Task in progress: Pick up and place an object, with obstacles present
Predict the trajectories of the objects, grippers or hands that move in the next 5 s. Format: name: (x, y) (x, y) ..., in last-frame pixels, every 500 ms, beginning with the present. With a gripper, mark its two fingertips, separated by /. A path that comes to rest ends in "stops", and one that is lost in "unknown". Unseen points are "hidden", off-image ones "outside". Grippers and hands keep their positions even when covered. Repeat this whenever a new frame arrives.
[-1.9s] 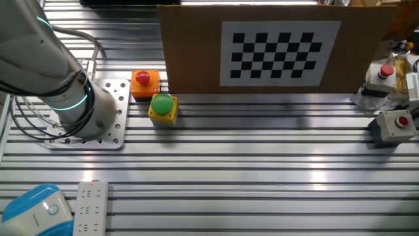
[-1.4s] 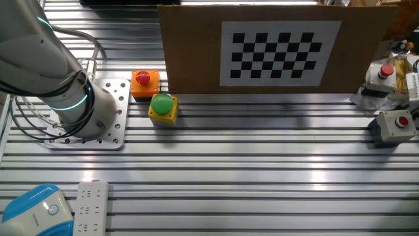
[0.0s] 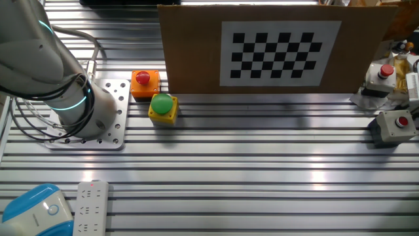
gripper: outside outside outside outside outside outside outside stops

